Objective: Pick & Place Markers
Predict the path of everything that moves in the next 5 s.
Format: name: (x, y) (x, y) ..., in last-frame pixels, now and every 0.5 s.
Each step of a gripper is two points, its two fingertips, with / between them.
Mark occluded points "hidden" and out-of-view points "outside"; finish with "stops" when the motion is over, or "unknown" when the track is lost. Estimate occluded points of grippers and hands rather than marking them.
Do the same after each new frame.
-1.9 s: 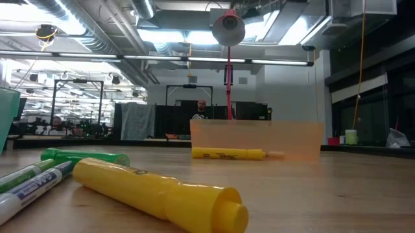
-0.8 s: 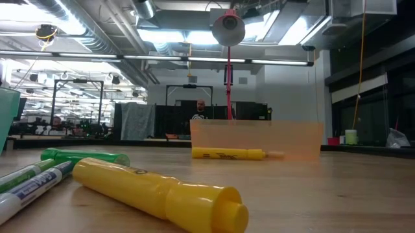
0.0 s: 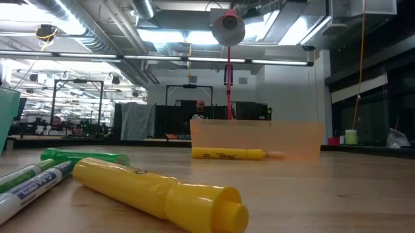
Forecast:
green highlighter: (85, 159) (85, 159) (85, 159) (85, 159) (85, 159) (85, 159) (85, 159) (85, 159) (85, 159) (90, 159) (111, 159)
robot's left gripper: outside (157, 33)/(130, 6) (149, 63)/(119, 46) (118, 107)/(76, 101) (118, 112)/(72, 104) (107, 110)/(75, 101) (90, 103)/(85, 102) (72, 135)/(71, 135) (78, 149)/(78, 149) (77, 151)/(77, 151) (84, 160)/(84, 160)

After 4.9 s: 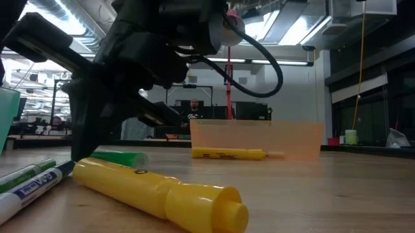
green highlighter: (110, 159) (115, 159) (101, 158) (96, 160) (97, 158) (110, 150) (139, 104) (160, 57) hidden hidden hidden
green Expo marker: (24, 175) (24, 175) (25, 175) (29, 174) (34, 174) stops
robot's left gripper: (83, 161)/(82, 160) (113, 136)/(113, 136) (131, 147)/(102, 141) (113, 174)/(70, 172) (105, 174)/(93, 174) (108, 171)/(98, 171) (149, 119)/(142, 118) (190, 23)/(184, 17) outside outside outside

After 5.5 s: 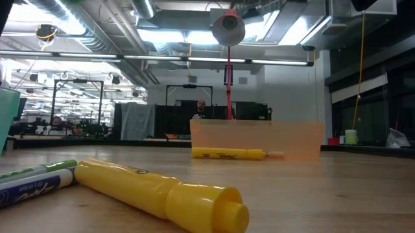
robot's left gripper: outside outside outside outside outside (108, 64)/(86, 54) (186, 95)/(184, 93) (229, 112)/(229, 112) (223, 138)/(223, 138) (222, 137)/(222, 137) (222, 143)/(222, 143)

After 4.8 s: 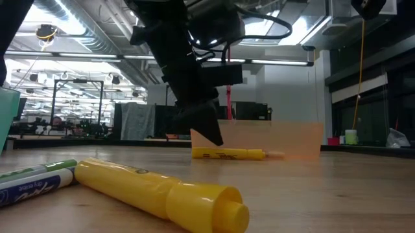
yellow highlighter: (229, 154) (228, 154) (228, 153) (228, 153) (228, 153) (230, 155) (234, 156) (241, 157) (243, 158) (239, 157) (235, 156)
robot's left gripper: (222, 142)/(222, 142) (221, 146)/(221, 146) (223, 142)/(223, 142) (221, 139)/(221, 139) (218, 144)/(218, 144) (218, 148)/(218, 148) (238, 119)/(239, 119) (254, 108)/(258, 103) (246, 110)/(256, 101) (228, 147)/(238, 147) (224, 161)/(232, 161)

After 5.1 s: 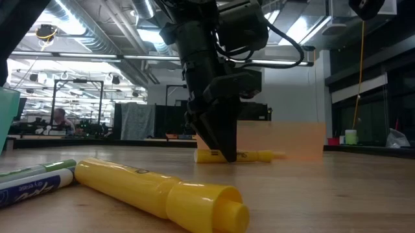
yellow highlighter: (234, 156) (229, 146) (222, 122) (210, 54) hidden hidden hidden hidden hidden hidden hidden
robot's left gripper: (223, 161)/(231, 162) (223, 162)/(225, 163) (218, 133)/(220, 133) (191, 40)/(191, 35) outside outside outside outside outside outside outside

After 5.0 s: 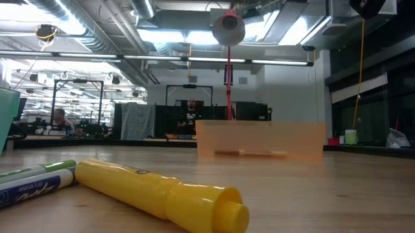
robot's left gripper: outside outside outside outside outside outside outside outside outside (195, 14)/outside (205, 30)/outside

